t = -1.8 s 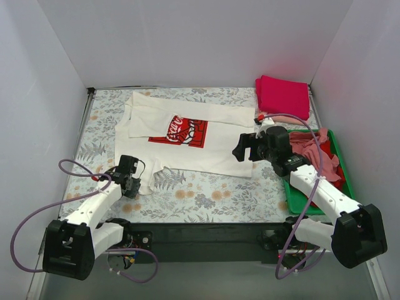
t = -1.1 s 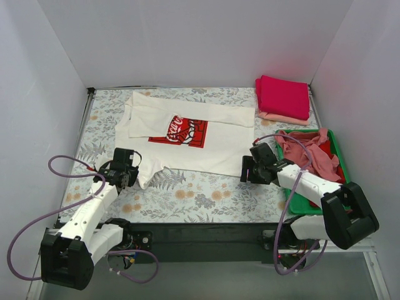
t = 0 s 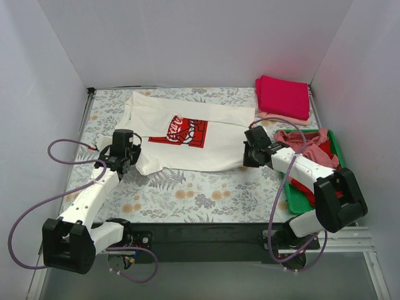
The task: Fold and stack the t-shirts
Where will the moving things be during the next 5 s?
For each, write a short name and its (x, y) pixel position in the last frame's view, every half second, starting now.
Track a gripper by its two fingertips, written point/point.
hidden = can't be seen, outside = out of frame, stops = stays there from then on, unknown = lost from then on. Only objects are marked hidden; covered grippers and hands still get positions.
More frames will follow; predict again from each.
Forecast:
white t-shirt with red Coca-Cola print: (183, 133) (186, 128) (187, 125) (188, 123) stops
robot's left gripper: (137, 150)/(137, 148) (138, 127)/(138, 126) (140, 113)/(140, 112) (142, 102)/(143, 101) (148, 102)/(154, 95) (147, 116)/(159, 103) (153, 118)/(155, 116) (158, 112)/(158, 111) (142, 120)/(150, 110) (145, 126)/(149, 121) (150, 113)/(151, 112)
robot's right gripper: (246, 164)/(246, 164) (249, 149)/(249, 149) (251, 139)/(251, 139) (251, 132)/(251, 132) (249, 125)/(255, 126) (241, 131)/(258, 133) (231, 141)/(249, 141) (236, 140)/(254, 140) (237, 144)/(256, 143) stops

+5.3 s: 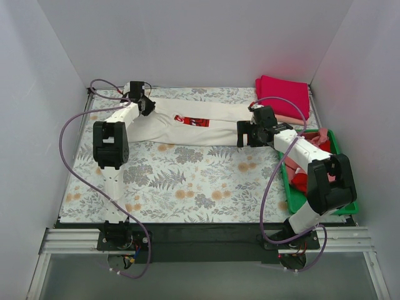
white t-shirt with red Coca-Cola print: (189, 121) (190, 121) (189, 120) (189, 120) (189, 119) (189, 118) (190, 136) (198, 145) (201, 146) stops
robot's left gripper: (153, 109)/(153, 108) (160, 105)/(170, 97) (146, 107)/(160, 95) (140, 132)/(151, 118) (137, 132)/(147, 117) (135, 123)/(145, 108) (149, 110)/(160, 97) (180, 105)/(191, 92) (184, 104)/(196, 91) (177, 146)/(194, 136) (168, 201)/(182, 192)
robot's right gripper: (238, 144)/(257, 143) (240, 145)/(258, 143) (228, 119)/(246, 115) (220, 136)/(236, 131) (216, 132)/(232, 128) (222, 126)/(238, 124) (203, 186)/(217, 178) (194, 208)/(205, 194) (212, 182)/(228, 176) (220, 192)/(237, 187) (221, 203)/(235, 197)

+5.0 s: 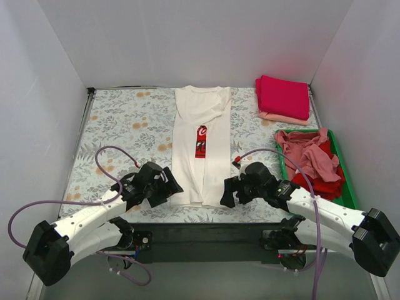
white t-shirt with red Coca-Cola print: (201, 146) (201, 146) (201, 146) (202, 142) (202, 133) (202, 126) stops
robot's left gripper: (167, 200)/(182, 190) (170, 207)/(175, 204) (174, 203)/(175, 202) (177, 189)/(178, 189) (181, 157)/(182, 156) (180, 133)/(181, 133) (182, 125)/(183, 124) (175, 127)/(189, 120) (168, 144)/(184, 134) (170, 159)/(182, 151) (173, 157)/(176, 155)
robot's right gripper: (220, 202)/(235, 196) (221, 210)/(231, 206) (227, 206)/(227, 206) (222, 190)/(222, 190) (218, 159)/(218, 159) (221, 135)/(221, 135) (221, 127)/(221, 127) (216, 125)/(228, 124) (221, 141)/(236, 141) (222, 156)/(235, 157) (223, 159)/(230, 160)

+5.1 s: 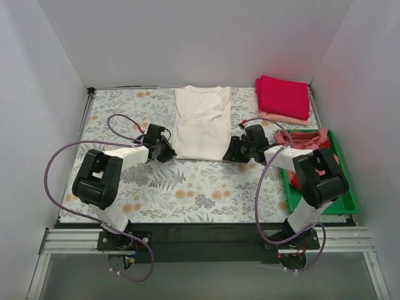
white t-shirt with red Coca-Cola print: (202, 124) (201, 125) (200, 147) (200, 152) (200, 153) (201, 149) (199, 145) (199, 143) stops
robot's left gripper: (173, 157)/(176, 155) (173, 158)/(174, 158) (175, 178)/(176, 178) (176, 182)/(177, 181) (171, 161)/(172, 160) (168, 137)/(169, 136) (167, 127)/(168, 126) (168, 125)/(169, 124) (164, 129)/(179, 117) (154, 131)/(170, 118) (150, 160)/(164, 144)
robot's right gripper: (223, 159)/(230, 160) (226, 161)/(226, 161) (231, 184)/(231, 184) (232, 191)/(232, 191) (231, 162)/(231, 162) (236, 136)/(236, 136) (232, 127)/(232, 127) (228, 121)/(228, 121) (225, 118)/(235, 119) (225, 131)/(239, 132) (221, 143)/(233, 142)

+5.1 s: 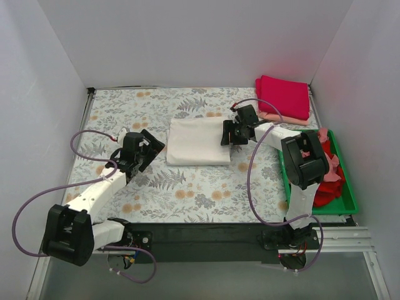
white t-shirt with red Coca-Cola print: (198, 141) (198, 141) (208, 128) (233, 104) (257, 85) (262, 75) (266, 70) (272, 72) (279, 79) (283, 90) (284, 90)
robot's left gripper: (150, 160)/(163, 144) (149, 159)/(162, 143) (143, 162)/(157, 145) (140, 164)/(154, 148) (140, 165)/(155, 149) (140, 163)/(154, 147) stops
robot's right gripper: (221, 143)/(232, 143) (221, 141)/(223, 141) (228, 117)/(228, 117) (253, 86)/(253, 86) (270, 67)/(270, 67) (274, 56)/(274, 56) (278, 53)/(278, 53) (288, 52)/(288, 52) (301, 69)/(301, 69) (297, 83)/(316, 87) (286, 80)/(306, 82)

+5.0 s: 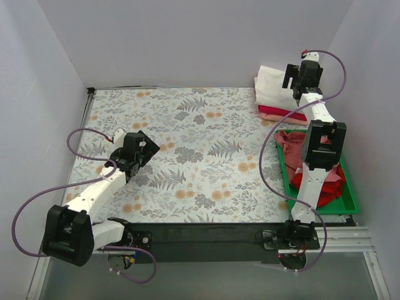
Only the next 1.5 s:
robot's left gripper: (140, 162)/(156, 146) (138, 153)/(153, 137) (139, 152)/(153, 136) (140, 162)/(154, 146)
robot's right gripper: (288, 81)/(308, 83) (256, 108)/(277, 107) (255, 160)/(274, 160) (254, 161)/(273, 161)

